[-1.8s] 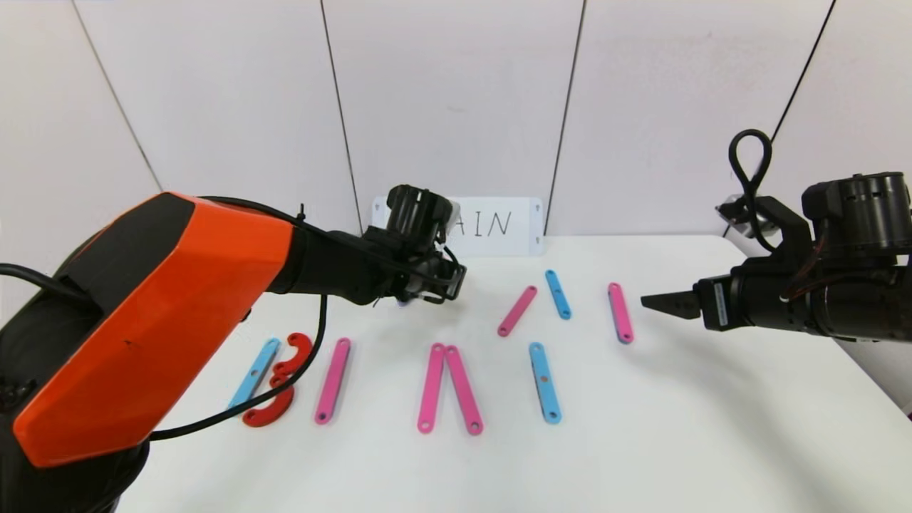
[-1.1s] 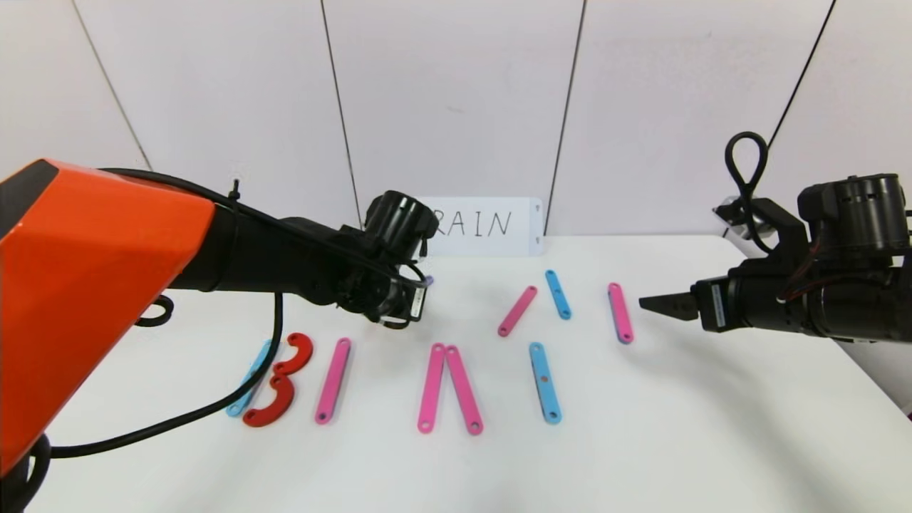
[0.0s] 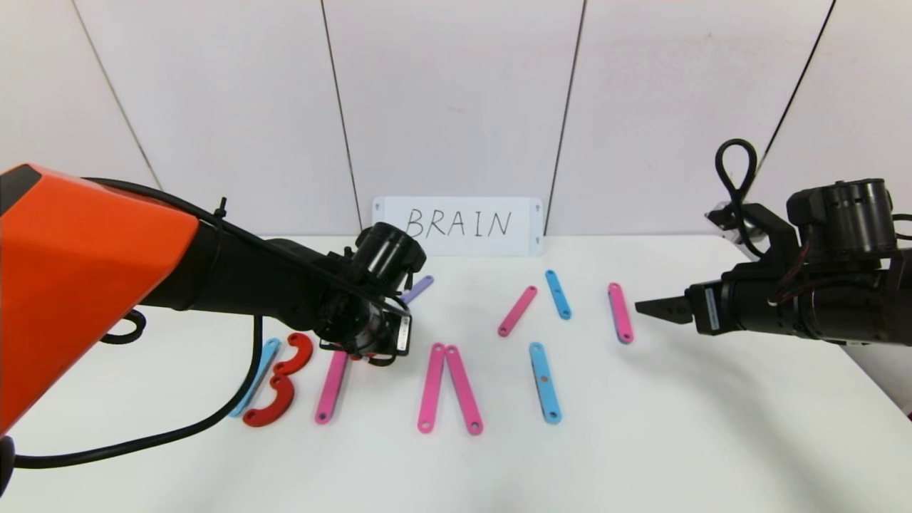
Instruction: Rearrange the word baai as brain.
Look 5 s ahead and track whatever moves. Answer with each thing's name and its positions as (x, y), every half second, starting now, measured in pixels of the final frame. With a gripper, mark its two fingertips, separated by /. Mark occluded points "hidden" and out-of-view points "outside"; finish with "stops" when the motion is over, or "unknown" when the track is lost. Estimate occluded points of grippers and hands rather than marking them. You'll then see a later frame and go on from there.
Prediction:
robot's left gripper: (375, 338)/(384, 339) (376, 343)/(386, 344) (375, 344)/(387, 345) (360, 342)/(410, 345) (364, 320)/(424, 325) (381, 290)/(435, 300) (389, 281)/(438, 291) (393, 285)/(436, 294) (408, 289)/(419, 291) (409, 291)/(415, 292) (392, 286)/(399, 287)

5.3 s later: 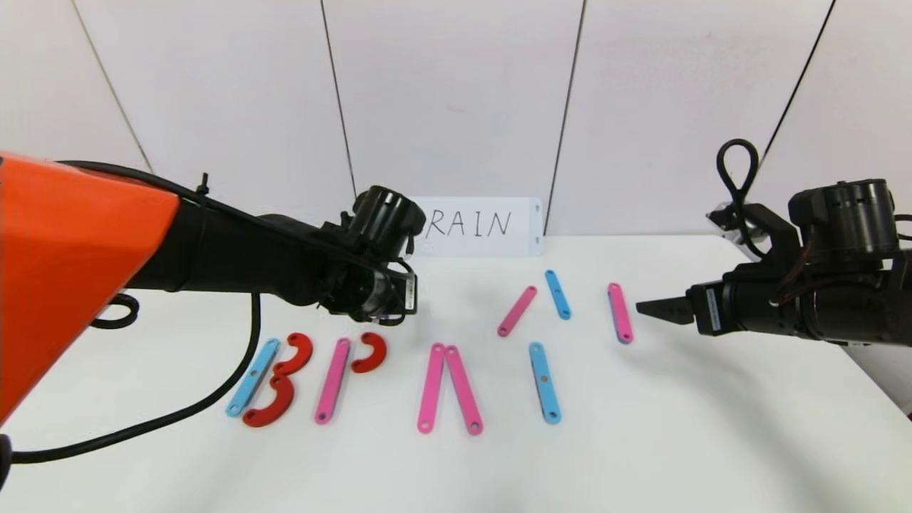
purple strip: hidden (385, 346) (375, 370) (373, 388) (374, 396) (371, 401) (366, 407) (357, 413) stops
robot's left gripper: (383, 298)/(392, 298) (374, 341)/(384, 339) (357, 371)/(368, 367) (360, 388)/(370, 384) (359, 397)/(368, 393) (357, 401)/(367, 397) (356, 403)/(366, 399) (353, 405)/(369, 399) (332, 412)/(394, 389) (334, 415)/(404, 388) (344, 408)/(413, 381)

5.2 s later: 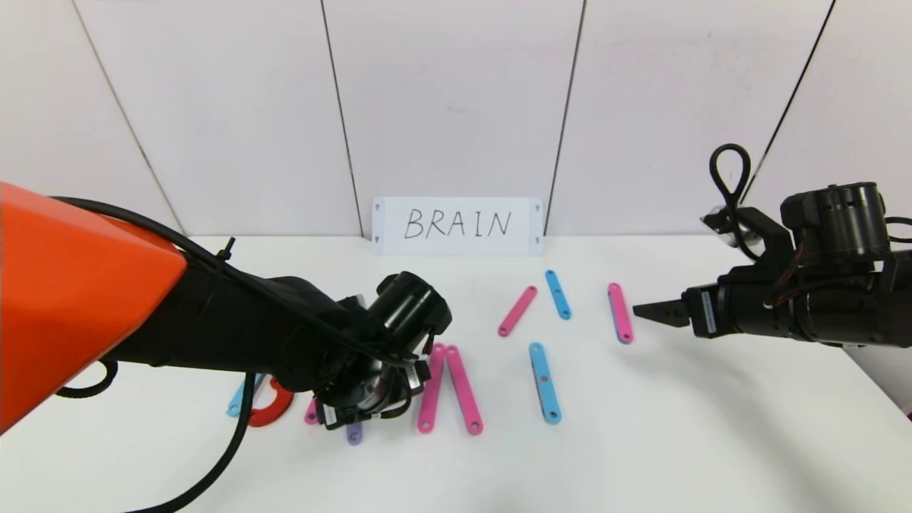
robot's left gripper: (347, 406)/(415, 378) (350, 404)/(417, 376) (344, 394)/(413, 367) (318, 376)/(388, 356) (312, 370)/(375, 353) (319, 381)/(380, 363) (323, 382)/(384, 363) (326, 381)/(386, 362) (318, 372)/(379, 353) (311, 376)/(372, 358) (315, 383)/(376, 366)

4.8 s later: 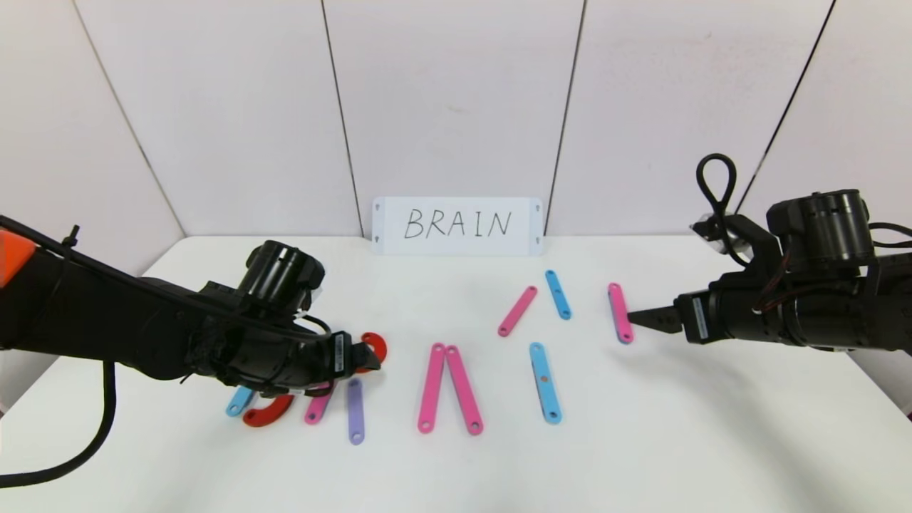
robot's left gripper: (313, 382)/(374, 365) (318, 383)/(379, 367) (324, 385)/(384, 369) (311, 390)/(375, 376) (301, 363)/(366, 351) (299, 345)/(363, 343) (297, 351)/(361, 352) (290, 349)/(354, 351) (287, 348)/(350, 349) (281, 345)/(344, 345) (284, 338)/(347, 336)

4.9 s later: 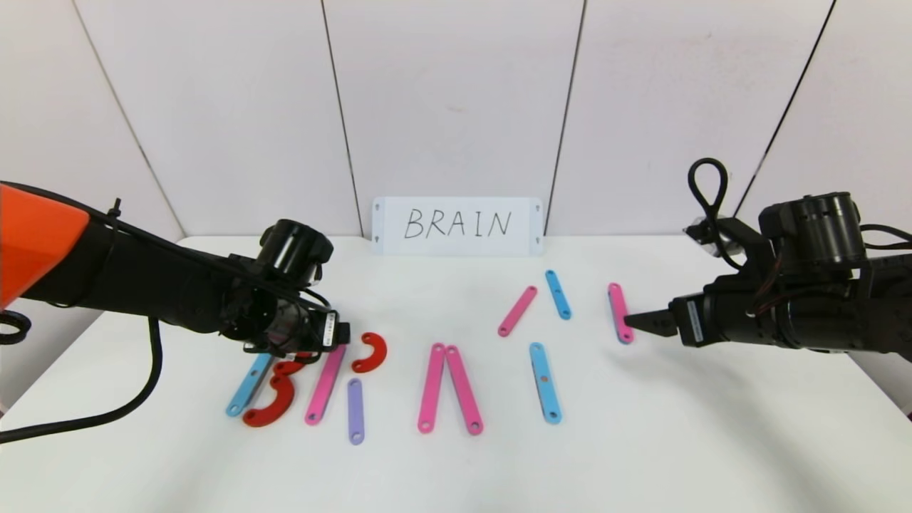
pink strip: (517, 311) (517, 311) (517, 311) (517, 311) (517, 311) (517, 311) (517, 311) (520, 308) (522, 306) (530, 308) (557, 329)
robot's left gripper: (282, 341)/(345, 340) (293, 338)/(355, 333) (286, 350)/(349, 342) (270, 340)/(327, 328) stops
robot's right gripper: (628, 320)/(681, 308) (621, 306)/(675, 294) (591, 280)/(649, 265) (525, 276)/(582, 267) (494, 292)/(548, 289) (499, 291)/(553, 290) (492, 303)/(545, 301) (498, 308)/(536, 306) (513, 308)/(521, 308) (520, 295)/(528, 295) (546, 311)/(554, 310)

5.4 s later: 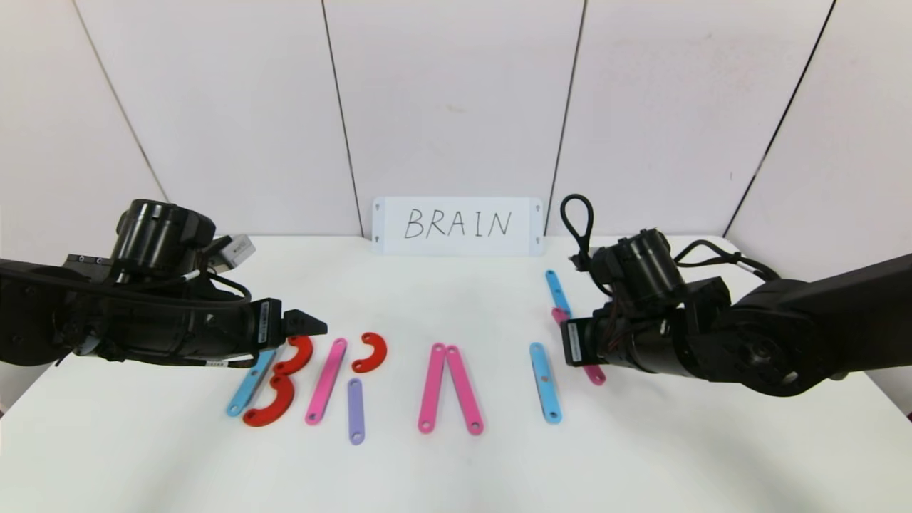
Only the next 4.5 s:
pink strip: (579, 346) (585, 357) (591, 369) (597, 379) stops
robot's right gripper: (567, 338)/(576, 337) (589, 359)/(599, 359) (590, 372)/(599, 372) (588, 371)/(597, 371) (590, 369)/(600, 370) (574, 367)/(620, 371) (568, 360)/(634, 366) (554, 313)/(617, 314) (541, 295)/(595, 291) (536, 300)/(583, 297)

